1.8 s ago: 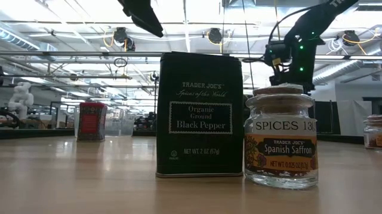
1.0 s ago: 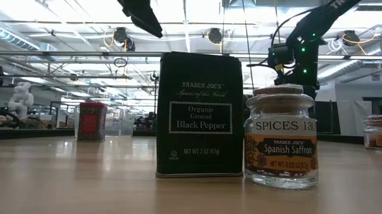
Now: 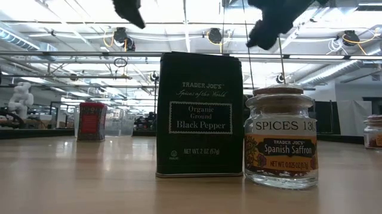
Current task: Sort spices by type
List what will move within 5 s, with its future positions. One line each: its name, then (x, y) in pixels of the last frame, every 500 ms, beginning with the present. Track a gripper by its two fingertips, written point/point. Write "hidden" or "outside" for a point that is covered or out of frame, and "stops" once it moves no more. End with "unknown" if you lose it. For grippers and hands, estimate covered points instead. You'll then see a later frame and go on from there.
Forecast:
dark green black pepper tin: (200, 115) (200, 115) (200, 115) (200, 115) (200, 115) (199, 113) (205, 96) (244, 42) (269, 62) hidden hidden
robot's left gripper: (143, 28)/(134, 15) (128, 13)/outside (127, 5)/outside (124, 1)/outside (124, 1)/outside (123, 1)/outside (123, 1)/outside outside (148, 8)/outside (148, 23)/(141, 16) (152, 25)/(145, 19)
robot's right gripper: (247, 45)/(247, 45) outside outside/(189, 7) outside/(176, 24) (191, 61)/(179, 81) (194, 82)/(183, 95) (193, 70)/(188, 77) (243, 27)/(239, 30) (270, 64)/(269, 65) (275, 85)/(273, 86) (276, 96)/(273, 96)

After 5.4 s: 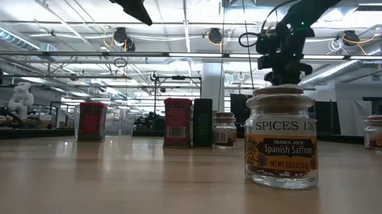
robot's right gripper: (278, 103)/(275, 103) (281, 112)/(277, 112) (280, 112)/(276, 112) (269, 93)/(266, 94) (244, 62)/(236, 65) (216, 47)/(204, 44) (196, 61)/(190, 66) (198, 55)/(190, 68) (189, 49)/(182, 62) (180, 48)/(179, 62) (188, 62)/(189, 72)

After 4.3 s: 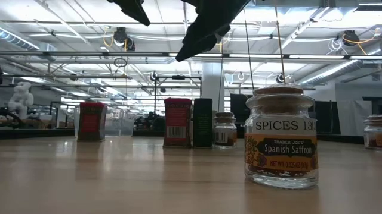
dark green black pepper tin: (203, 123) (203, 123) (203, 123) (203, 123) (203, 123) (204, 119) (205, 110) (207, 101) (238, 79) (266, 82) hidden
glass saffron jar with cork lid: (224, 130) (224, 130) (224, 130) (224, 130) (224, 130) (226, 130) (229, 130) (233, 130) stops
robot's left gripper: (149, 26)/(141, 18) (150, 25)/(142, 17) (149, 26)/(142, 17) (146, 38)/(137, 32) (149, 36)/(141, 29) (148, 49)/(140, 43) stops
robot's right gripper: (183, 44)/(177, 58) (187, 60)/(188, 71) (193, 66)/(192, 75) (202, 97)/(198, 101) (203, 109)/(198, 110) (203, 112)/(199, 112) (201, 111)/(198, 111) (205, 95)/(203, 97) (238, 69)/(241, 69) (266, 79)/(265, 76) (278, 85)/(274, 83)

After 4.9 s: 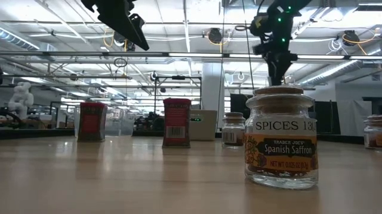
robot's right gripper: (275, 83)/(270, 80) (284, 96)/(279, 94) (284, 106)/(279, 103) (284, 112)/(279, 108) (278, 111)/(274, 106) (277, 111)/(275, 106) (279, 95)/(280, 95) (289, 105)/(289, 105) (288, 117)/(288, 117) (289, 116)/(289, 116) (281, 116)/(281, 116)

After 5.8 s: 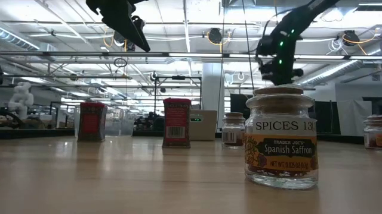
robot's left gripper: (149, 51)/(142, 46) (149, 51)/(142, 46) (137, 44)/(130, 33) (106, 21)/(100, 10) (111, 32)/(109, 20) (119, 35)/(118, 22) (121, 41)/(118, 29) (125, 42)/(122, 31) (125, 45)/(123, 34) (126, 52)/(123, 42) (126, 52)/(123, 42)
robot's right gripper: (279, 100)/(279, 100) (247, 73)/(247, 73) (255, 51)/(255, 51) (275, 33)/(275, 33) (245, 33)/(245, 33) (269, 53)/(268, 55) (303, 68)/(302, 70) (244, 63)/(244, 69) (248, 80)/(248, 85) (237, 105)/(233, 106) (236, 119)/(231, 118)

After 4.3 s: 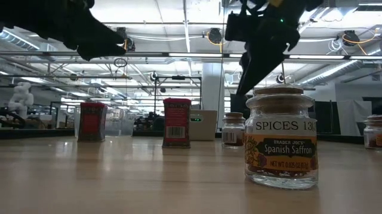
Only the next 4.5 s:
glass saffron jar with cork lid: (233, 130) (233, 130) (234, 130) (236, 130) (239, 130) (236, 121) (230, 106) (220, 90) (200, 71) (201, 100)
robot's right gripper: (240, 93)/(237, 96) (235, 112)/(231, 112) (234, 128)/(228, 126) (229, 122)/(225, 121) (233, 123)/(230, 123) (238, 126)/(233, 124) (236, 125)/(233, 124) (209, 69)/(208, 71) (197, 64)/(199, 66) (197, 94)/(200, 95)

